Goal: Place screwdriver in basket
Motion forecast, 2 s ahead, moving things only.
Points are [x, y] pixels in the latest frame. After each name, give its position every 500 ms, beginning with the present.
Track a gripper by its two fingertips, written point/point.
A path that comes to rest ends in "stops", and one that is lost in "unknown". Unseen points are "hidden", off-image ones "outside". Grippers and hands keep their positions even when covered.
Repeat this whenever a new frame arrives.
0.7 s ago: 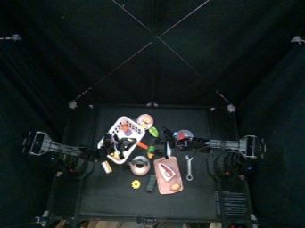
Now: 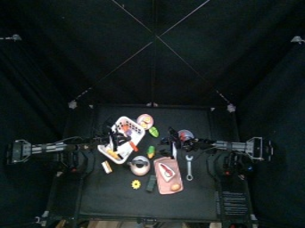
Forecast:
orange-handled screwdriver: [132, 144] [126, 142] [124, 142] [128, 143] [130, 142]
left gripper: [130, 140]/[131, 138] [126, 138]/[127, 136] [124, 138]/[126, 136] [127, 139]/[129, 135] [129, 139]/[131, 130]

